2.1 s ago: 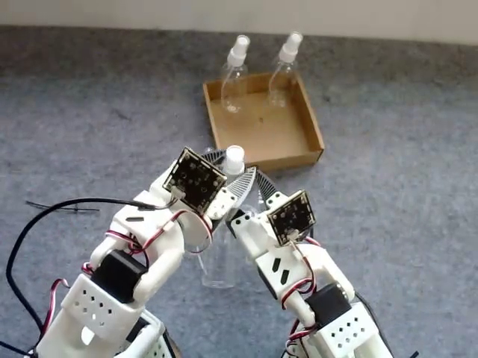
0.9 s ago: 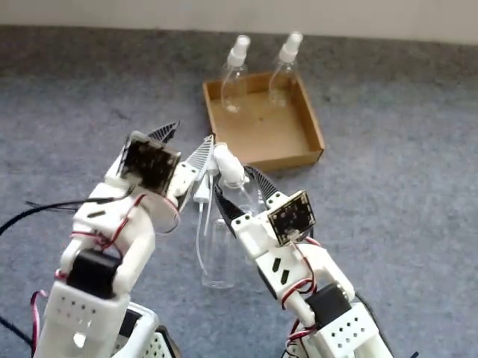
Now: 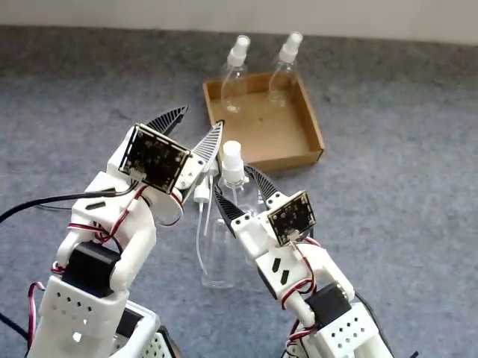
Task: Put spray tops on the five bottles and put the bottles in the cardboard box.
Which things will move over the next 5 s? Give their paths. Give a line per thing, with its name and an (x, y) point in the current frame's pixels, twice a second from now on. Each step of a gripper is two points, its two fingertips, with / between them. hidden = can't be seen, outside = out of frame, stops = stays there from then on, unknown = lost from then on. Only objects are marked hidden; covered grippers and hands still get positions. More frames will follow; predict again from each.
clear plastic bottle: (241, 202) (241, 202) (241, 202) (241, 202) (241, 183) (242, 134) (235, 119) (234, 114) (235, 119) (234, 116) (234, 113)
white spray top with tube: (234, 169) (233, 170) (232, 171) (231, 172) (234, 151) (241, 96) (241, 81) (237, 78) (232, 89) (229, 87) (227, 85)
left gripper: (188, 106)/(223, 121) (210, 116)/(242, 133) (206, 115)/(239, 135) (202, 115)/(236, 136) (180, 124)/(212, 142) (129, 149)/(157, 154) (108, 158)/(134, 158) (116, 160)/(143, 161) (116, 160)/(143, 160) (120, 161)/(147, 162) (124, 162)/(151, 163)
right gripper: (215, 186)/(244, 166) (214, 186)/(243, 165) (214, 185)/(243, 165) (214, 185)/(243, 165) (216, 162)/(247, 144) (220, 105)/(255, 91) (220, 92)/(253, 86) (218, 91)/(247, 84) (217, 102)/(244, 93) (215, 98)/(242, 89) (213, 94)/(241, 85)

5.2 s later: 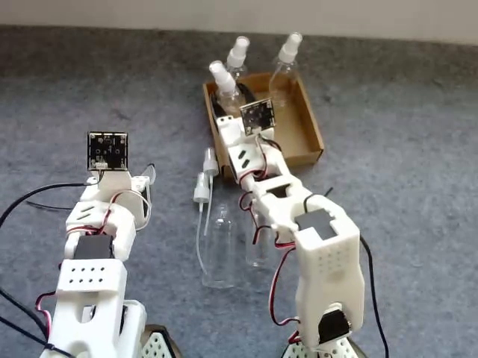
white spray top with tube: (226, 84) (226, 84) (226, 84) (230, 84) (234, 85) (237, 85) stops
right gripper: (212, 92)/(240, 83) (212, 93)/(242, 81) (213, 94)/(245, 80) (213, 95)/(252, 81) (214, 96)/(259, 82) (215, 97)/(265, 83) (220, 97)/(268, 84) (225, 106)/(271, 93) (233, 146)/(274, 132) (240, 186)/(278, 172) (236, 190)/(273, 174)

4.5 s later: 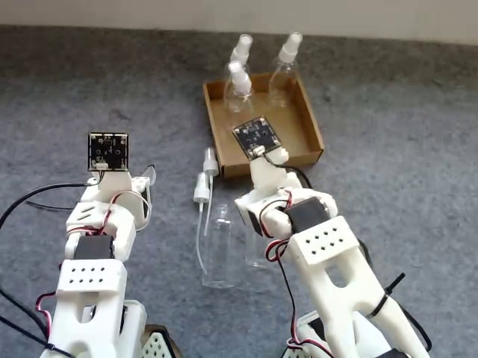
left gripper: (126, 163)/(153, 166) (126, 164)/(153, 167) (126, 165)/(153, 167) (126, 165)/(153, 167) (126, 165)/(153, 167) (126, 165)/(140, 168) (125, 166)/(131, 168) stops
right gripper: (240, 186)/(278, 172) (236, 190)/(273, 174) (235, 193)/(270, 177) (235, 196)/(270, 180) (235, 197)/(270, 181) (235, 197)/(270, 181) (237, 200)/(272, 185) (240, 206)/(274, 191) (260, 203)/(294, 191) (257, 208)/(290, 197) (252, 202)/(284, 192)

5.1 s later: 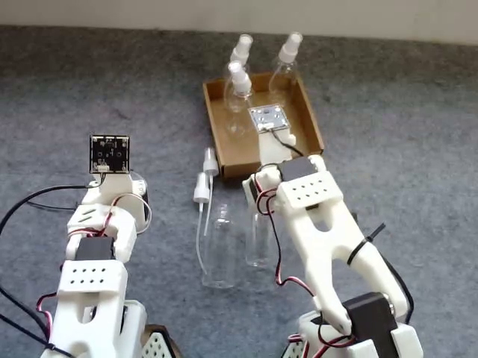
left gripper: (125, 168)/(131, 170) (125, 168)/(131, 170) (125, 166)/(131, 169) (125, 166)/(131, 167) (125, 166)/(131, 167) (125, 166)/(131, 167) (125, 166)/(131, 167) (125, 166)/(131, 167) (125, 166)/(131, 167) (125, 166)/(131, 167) (135, 169)/(147, 171)
right gripper: (253, 200)/(285, 190) (284, 194)/(315, 189) (314, 192)/(345, 193) (246, 210)/(277, 198) (284, 207)/(313, 200) (322, 203)/(349, 202) (351, 205)/(376, 208) (373, 211)/(396, 217) (376, 202)/(398, 208) (377, 203)/(398, 210) (348, 212)/(372, 214)

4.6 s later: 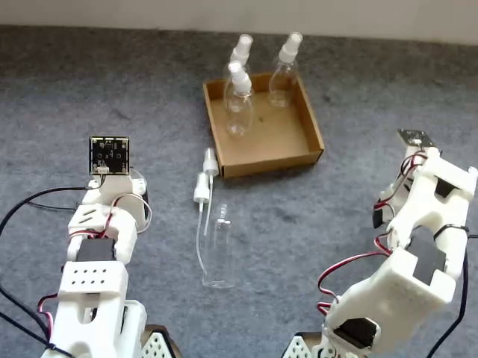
clear plastic bottle: hidden hidden hidden hidden hidden hidden hidden hidden (225, 191) (220, 204) (221, 206)
white spray top with tube: (201, 210) (201, 210) (201, 210) (201, 210) (201, 210) (188, 211) (161, 208) (124, 170) (140, 107) (186, 78) (209, 88)
left gripper: (125, 166)/(131, 167) (137, 170)/(151, 172) (149, 174)/(172, 178) (180, 178)/(201, 181) (192, 181)/(211, 184) (184, 180)/(199, 183) (164, 177)/(177, 180) (123, 132)/(139, 134) (138, 80)/(165, 83) (175, 43)/(208, 51) (202, 54)/(234, 63)
right gripper: (377, 204)/(398, 211) (341, 214)/(365, 215) (305, 225)/(333, 219) (287, 229)/(315, 218) (281, 238)/(309, 225) (281, 240)/(308, 227) (281, 240)/(308, 227) (266, 216)/(295, 202) (203, 186)/(236, 166) (196, 198)/(227, 175) (197, 201)/(229, 176)

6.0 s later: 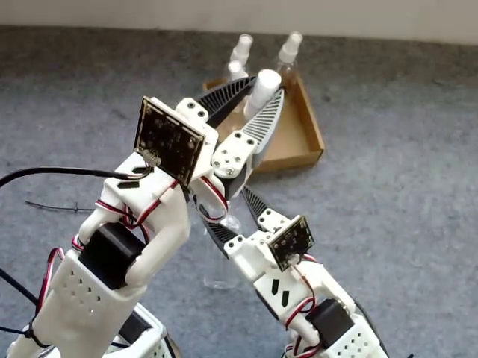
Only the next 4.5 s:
white spray top with tube: (255, 108) (265, 108) (242, 128) (222, 161) (219, 193) (224, 186) (225, 179) (222, 174) (211, 189) (217, 183)
left gripper: (256, 77)/(284, 87) (271, 75)/(297, 86) (244, 98)/(270, 109) (220, 135)/(245, 146) (216, 169)/(238, 182) (216, 147)/(242, 162) (219, 138)/(244, 153) (222, 134)/(245, 149) (213, 128)/(239, 142) (161, 125)/(184, 129)
right gripper: (200, 205)/(234, 179) (200, 205)/(234, 180) (200, 205)/(234, 179) (201, 205)/(235, 179) (203, 204)/(237, 178) (207, 202)/(240, 176) (208, 201)/(242, 175) (206, 202)/(241, 176) (199, 214)/(231, 189) (205, 207)/(233, 183)

